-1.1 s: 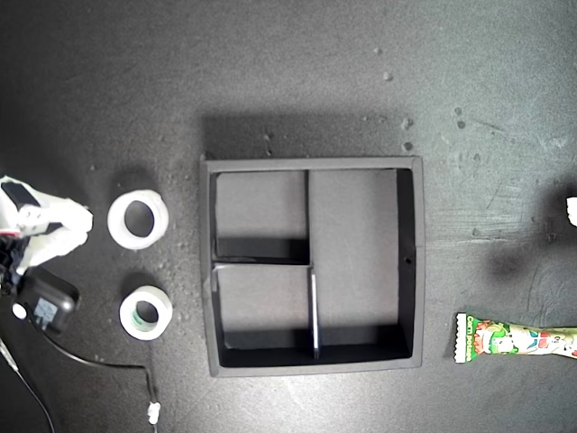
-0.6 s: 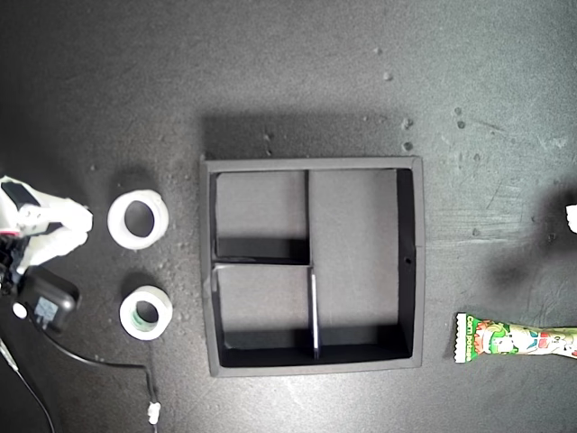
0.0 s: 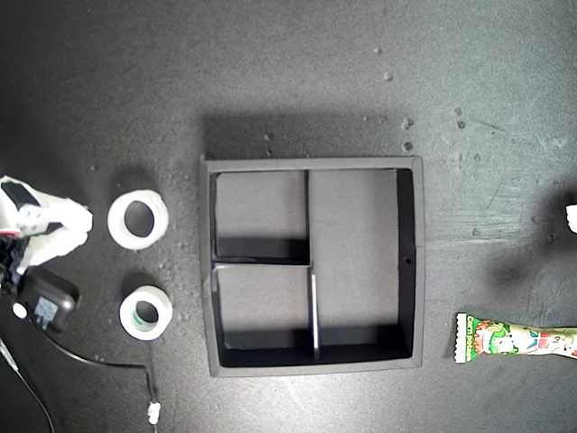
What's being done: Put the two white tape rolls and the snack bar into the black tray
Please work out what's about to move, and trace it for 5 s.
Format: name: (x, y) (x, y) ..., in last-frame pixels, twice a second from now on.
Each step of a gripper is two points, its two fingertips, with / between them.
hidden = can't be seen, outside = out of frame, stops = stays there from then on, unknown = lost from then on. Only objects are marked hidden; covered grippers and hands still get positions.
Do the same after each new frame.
translucent white tape roll: (138, 219) (138, 219) (140, 219) (141, 219) (139, 213) (129, 198) hidden hidden hidden hidden (258, 226)
green wrapped snack bar: (539, 341) (539, 341) (539, 341) (539, 341) (539, 341) (539, 341) (535, 331) (527, 315) (519, 299) (516, 243) (523, 168)
robot's left gripper: (80, 229)/(80, 229) (100, 237)/(100, 236) (138, 246)/(154, 210) (106, 243)/(130, 215) (117, 262)/(135, 241) (121, 235)/(131, 222) (152, 215)/(154, 212) (233, 249)/(236, 246) (229, 253)/(247, 233) (204, 201)/(236, 165) (75, 317)/(102, 288)
robot's right gripper: (575, 229)/(575, 229) (534, 205)/(534, 205) (531, 194)/(531, 194) (532, 196)/(532, 196) (553, 222)/(556, 214) (509, 312)/(485, 288) (534, 357)/(532, 306) (540, 350)/(541, 336) (509, 323)/(509, 320) (502, 259)/(503, 256) (520, 138)/(521, 135)

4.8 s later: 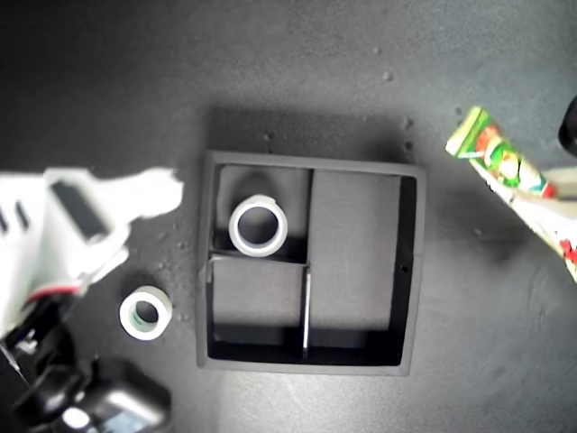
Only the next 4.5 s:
white tape roll with green core: (146, 312) (146, 312) (146, 312) (143, 312) (133, 290) (252, 311) (248, 317) (245, 324) stops
green wrapped snack bar: (526, 190) (519, 133) (406, 195) (388, 193) (346, 250) stops
robot's left gripper: (124, 244)/(152, 210) (91, 376)/(114, 355) (122, 357)/(138, 338) (130, 340)/(144, 321) (129, 306)/(130, 303) (224, 333)/(227, 331) (230, 355)/(258, 330) (140, 237)/(140, 235) (91, 226)/(91, 225) (86, 222)/(86, 222)
robot's right gripper: (517, 211)/(518, 209) (505, 130)/(506, 127) (384, 215)/(382, 215) (371, 215)/(369, 214) (387, 241)/(365, 239) (575, 201)/(575, 201) outside (553, 230)/(553, 230) (550, 223)/(550, 223) (564, 223)/(564, 223)

